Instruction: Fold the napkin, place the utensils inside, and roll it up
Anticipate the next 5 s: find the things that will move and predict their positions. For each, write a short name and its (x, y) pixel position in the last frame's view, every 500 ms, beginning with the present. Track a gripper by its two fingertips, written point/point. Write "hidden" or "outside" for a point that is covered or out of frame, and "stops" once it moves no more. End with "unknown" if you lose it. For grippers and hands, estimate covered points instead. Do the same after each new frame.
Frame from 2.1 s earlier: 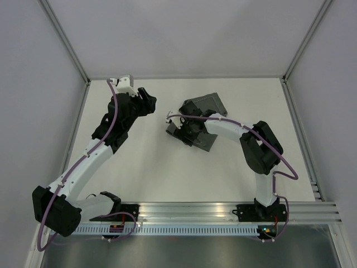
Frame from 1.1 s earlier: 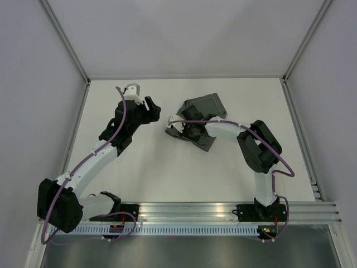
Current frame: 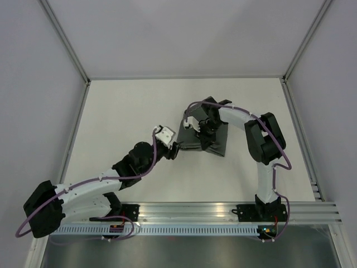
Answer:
dark grey cloth napkin: (204, 130) (211, 137) (212, 138) (213, 140) (213, 139) (211, 137) (209, 136) (208, 134) stops
robot's left gripper: (173, 133)/(183, 141) (189, 147)/(196, 162) (202, 150)/(205, 166) (207, 150)/(208, 163) (207, 157)/(207, 157) (207, 157)/(207, 157) (206, 156)/(206, 156) (208, 154)/(208, 154) (208, 154)/(208, 154) (207, 155)/(207, 155) (206, 152)/(208, 153)
robot's right gripper: (204, 149)/(204, 148) (209, 156)/(209, 155) (210, 158)/(210, 157) (211, 158)/(211, 158) (211, 158)/(211, 158) (213, 157)/(213, 153) (220, 142)/(222, 136) (225, 148)/(228, 139) (212, 157)/(213, 147) (209, 156)/(209, 148) (209, 154)/(210, 152)

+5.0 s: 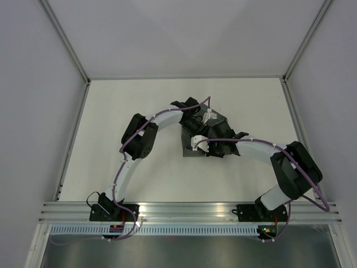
dark grey cloth napkin: (206, 134) (206, 134) (206, 134) (207, 136) (208, 137) (209, 137) (209, 137) (209, 139) (208, 138) (208, 142) (208, 143)
robot's left gripper: (206, 150)/(208, 151) (188, 122)/(193, 124) (169, 119)/(177, 122) (197, 145)/(203, 156) (206, 150)/(210, 162) (209, 154)/(210, 160) (209, 156)/(210, 158) (208, 157)/(208, 159) (208, 157)/(209, 158) (208, 162)/(209, 163) (208, 163)/(208, 164)
robot's right gripper: (210, 154)/(210, 152) (210, 155)/(210, 153) (210, 154)/(209, 153) (209, 157)/(209, 156) (210, 158)/(210, 158) (211, 159)/(211, 158) (211, 158)/(211, 157) (222, 136)/(223, 131) (222, 147)/(225, 138) (211, 157)/(212, 148) (212, 158)/(213, 149)

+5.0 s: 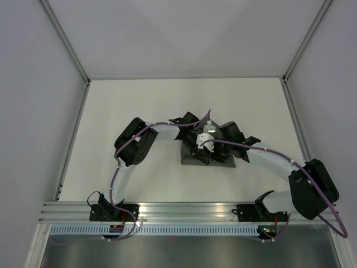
robot's left gripper: (208, 163)/(208, 164) (208, 163)/(208, 164) (208, 163)/(208, 163) (207, 163)/(208, 164) (196, 149)/(199, 151) (180, 128)/(186, 132) (195, 149)/(200, 158) (201, 155)/(204, 166) (206, 159)/(207, 162) (209, 161)/(209, 161) (211, 161)/(211, 161)
robot's right gripper: (211, 158)/(213, 149) (213, 162)/(213, 152) (211, 169)/(211, 160) (210, 165)/(210, 162) (209, 164)/(209, 161) (208, 163)/(208, 161) (208, 163)/(208, 162) (208, 163)/(208, 163) (209, 163)/(209, 163) (211, 162)/(211, 161) (216, 143)/(217, 140)

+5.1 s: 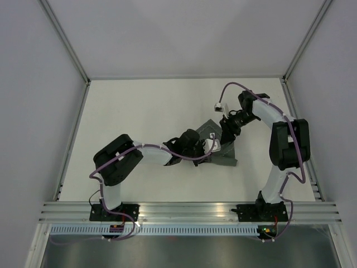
robot's left gripper: (210, 160)/(210, 160) (210, 159)/(210, 159) (209, 161)/(209, 161) (208, 162)/(209, 163) (204, 154)/(206, 156) (176, 130)/(181, 131) (182, 136)/(189, 142) (199, 159)/(203, 169) (204, 158)/(207, 167) (208, 159)/(209, 163) (210, 158)/(211, 163)
robot's right gripper: (220, 143)/(222, 139) (218, 157)/(220, 147) (210, 163)/(211, 153) (211, 164)/(211, 161) (209, 164)/(209, 161) (209, 163)/(209, 161) (208, 162)/(208, 161) (208, 164)/(208, 163) (208, 164)/(208, 163) (210, 164)/(210, 163) (212, 158)/(213, 154)

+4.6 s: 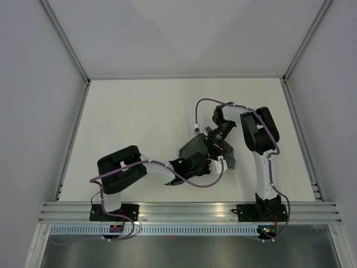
robot's left gripper: (208, 159)/(209, 163) (210, 158)/(211, 163) (210, 157)/(211, 160) (211, 155)/(212, 157) (211, 155)/(212, 156) (209, 154)/(211, 156) (202, 143)/(206, 147) (179, 133)/(186, 136) (191, 146)/(199, 155) (201, 148)/(206, 162) (207, 151)/(210, 160)
robot's right gripper: (210, 164)/(211, 163) (212, 156)/(213, 152) (228, 141)/(231, 135) (219, 161)/(222, 149) (211, 161)/(213, 149) (211, 157)/(212, 154) stops

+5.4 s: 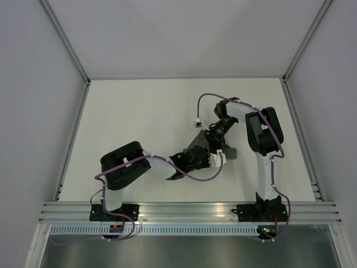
dark grey cloth napkin: (208, 148) (210, 150) (211, 153) (211, 157) (211, 160) stops
robot's left gripper: (208, 153)/(210, 158) (211, 155)/(212, 159) (210, 156)/(211, 160) (211, 161)/(212, 163) (211, 164)/(211, 165) (211, 163)/(211, 164) (211, 163)/(211, 164) (209, 162)/(211, 164) (198, 138)/(202, 141) (175, 128)/(182, 132) (190, 146)/(197, 155)
robot's right gripper: (211, 156)/(211, 154) (213, 148)/(215, 142) (227, 145)/(231, 136) (217, 166)/(219, 153) (212, 166)/(213, 154) (214, 168)/(214, 156) (215, 171)/(215, 161) (214, 167)/(214, 163) (213, 168)/(213, 164) (213, 165)/(213, 162) (213, 164)/(213, 162)

